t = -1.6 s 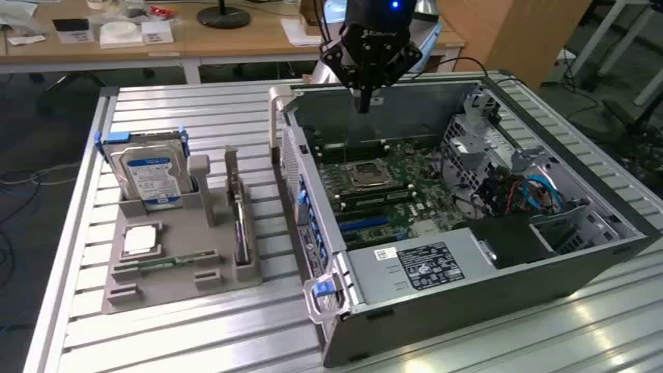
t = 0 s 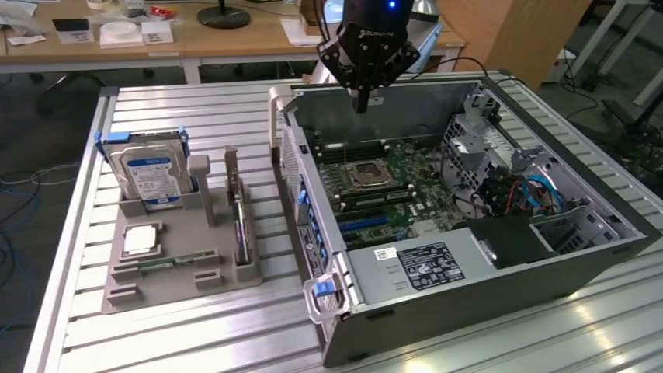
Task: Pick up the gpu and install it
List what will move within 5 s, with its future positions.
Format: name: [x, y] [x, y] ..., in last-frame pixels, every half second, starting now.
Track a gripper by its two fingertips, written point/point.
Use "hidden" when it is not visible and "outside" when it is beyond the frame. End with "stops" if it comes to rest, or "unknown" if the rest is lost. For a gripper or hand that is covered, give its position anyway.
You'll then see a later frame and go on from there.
gripper: [358, 109]/[358, 109] [353, 110]/[352, 110] [347, 110]/[347, 110] [341, 111]/[341, 111] [335, 112]/[334, 112] [326, 113]/[325, 113] [314, 114]/[314, 114] [303, 115]/[303, 115] [297, 115]/[296, 115] [296, 115]/[296, 115] [287, 116]/[287, 116]

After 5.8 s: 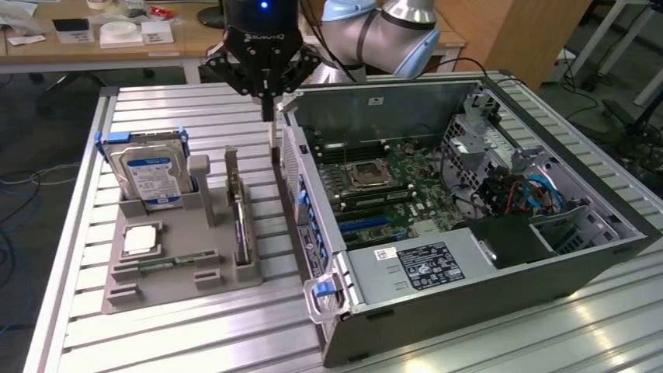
gripper: [269, 118]/[268, 118] [250, 120]/[250, 120] [241, 121]/[241, 121] [233, 122]/[232, 122] [227, 123]/[226, 123] [226, 123]/[226, 123] [225, 123]/[225, 123] [225, 123]/[225, 123] [227, 123]/[227, 123] [228, 126]/[227, 126] [229, 131]/[228, 131]

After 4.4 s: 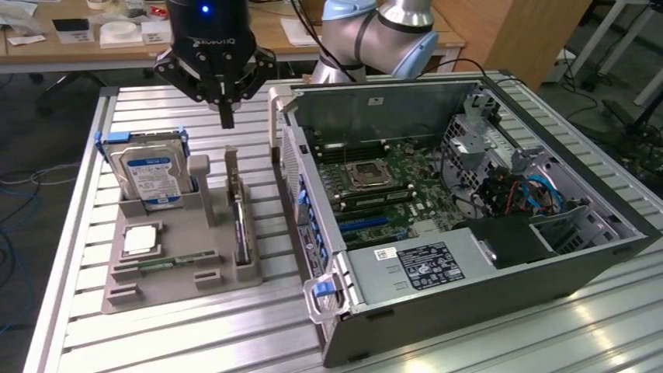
gripper: [228, 125]/[227, 125] [229, 130]/[228, 130] [229, 136]/[229, 136] [230, 138]/[230, 138] [231, 141]/[231, 141] [232, 144]/[231, 144] [232, 146]/[232, 146] stops

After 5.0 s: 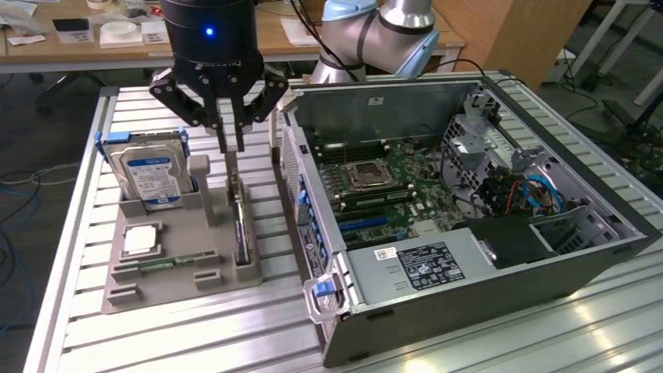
gripper: [236, 148]/[229, 149] [244, 148]/[220, 149] [251, 146]/[213, 149] [251, 146]/[213, 149] [251, 150]/[214, 152] [251, 152]/[214, 155] [251, 154]/[215, 157] [251, 154]/[215, 157] [251, 155]/[215, 157] [252, 159]/[216, 162] [252, 164]/[217, 167]

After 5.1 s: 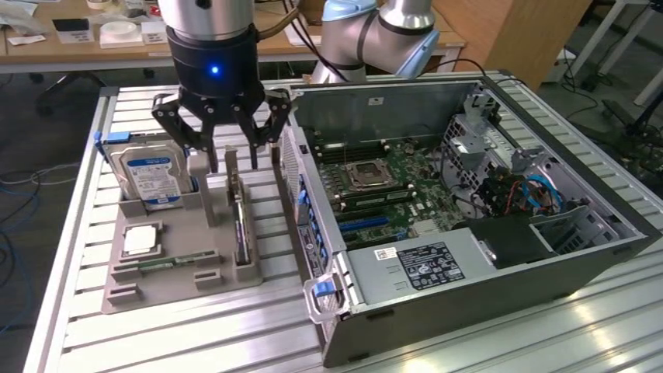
gripper: [252, 165]/[217, 168] [253, 170]/[217, 173] [253, 173]/[218, 176] [253, 173]/[218, 176] [253, 177]/[219, 180] [253, 181]/[219, 185] [254, 186]/[220, 189] [254, 189]/[221, 192] [254, 192]/[221, 195] [254, 195]/[222, 199] [254, 199]/[222, 202]

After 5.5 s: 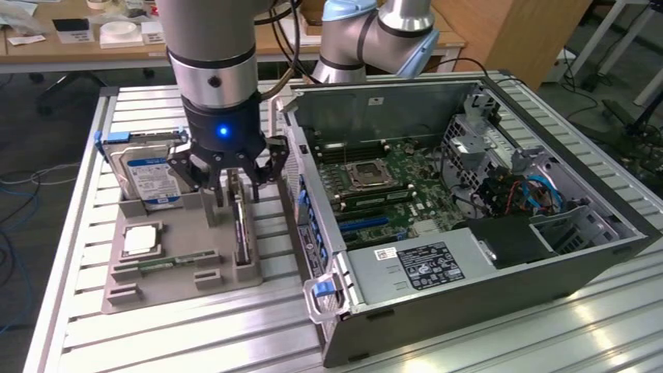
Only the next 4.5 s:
gripper: [254, 199]/[222, 203] [255, 202]/[223, 206] [255, 204]/[223, 207] [254, 205]/[222, 209] [254, 209]/[223, 212] [254, 212]/[223, 216] [254, 215]/[223, 219] [254, 217]/[224, 220] stops

